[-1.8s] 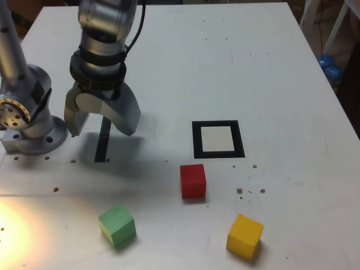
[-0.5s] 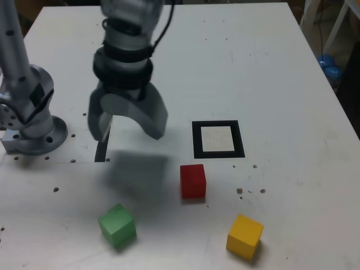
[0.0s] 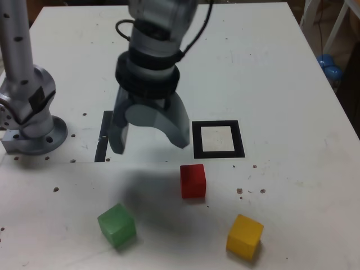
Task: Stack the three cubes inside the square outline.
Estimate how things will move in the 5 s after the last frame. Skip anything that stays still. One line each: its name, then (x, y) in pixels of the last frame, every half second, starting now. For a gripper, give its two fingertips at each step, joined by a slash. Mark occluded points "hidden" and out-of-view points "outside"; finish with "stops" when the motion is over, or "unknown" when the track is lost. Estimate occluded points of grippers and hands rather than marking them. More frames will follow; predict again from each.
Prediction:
red cube: (193, 181) (193, 181) (193, 181) (190, 177) (188, 174) (196, 150) (207, 129) (212, 132) (217, 133) (220, 133) (220, 133)
gripper: (179, 155)/(124, 144) (201, 181)/(146, 169) (210, 196)/(163, 186) (193, 196)/(174, 192) (192, 195)/(176, 191) (202, 162)/(185, 158) (213, 135)/(197, 132) (218, 142)/(203, 139) (244, 150)/(206, 141) (246, 144)/(198, 133) (228, 123)/(177, 114)

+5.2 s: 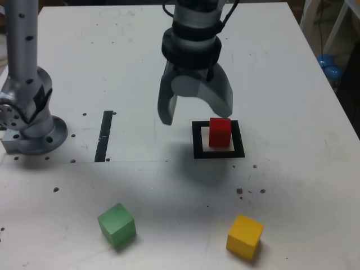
yellow cube: (245, 237) (245, 237) (245, 237) (244, 237) (243, 237) (239, 236) (226, 224) (219, 147) (215, 105) (217, 103) (220, 112)
gripper: (225, 128)/(173, 117) (233, 153)/(176, 136) (258, 199)/(198, 173) (271, 244)/(212, 213) (264, 263)/(217, 236) (239, 250)/(220, 240) (232, 246)/(213, 236) (226, 162)/(207, 156) (221, 111)/(203, 108) (224, 116)/(207, 112) (225, 127)/(208, 123)

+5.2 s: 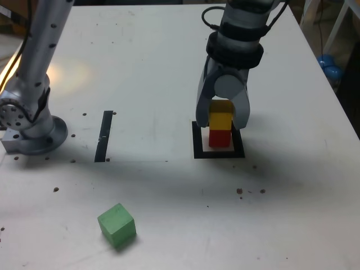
gripper: (227, 128)/(210, 124) (257, 136)/(207, 123) (236, 116)/(184, 104) (160, 135)/(111, 108) (134, 183)/(92, 143) (118, 226)/(81, 179) (122, 251)/(88, 203) (110, 249)/(92, 222) (111, 236)/(99, 220) (110, 224)/(97, 208) (129, 185)/(114, 171)

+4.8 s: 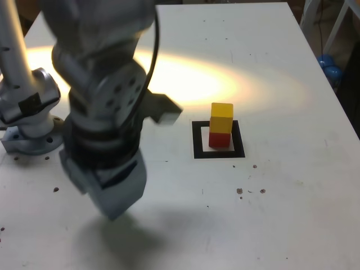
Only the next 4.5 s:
green cube: hidden hidden (179, 124) (203, 103) (212, 102) (220, 100) (225, 101) stops
gripper: (116, 205)/(102, 190) (153, 159)/(135, 148) (190, 139)/(170, 131) (215, 111)/(196, 105) (227, 108)/(210, 103) (245, 115)/(212, 105) (261, 116)/(208, 99) (236, 91)/(181, 76) (172, 100)/(120, 86) (130, 129)/(81, 113)

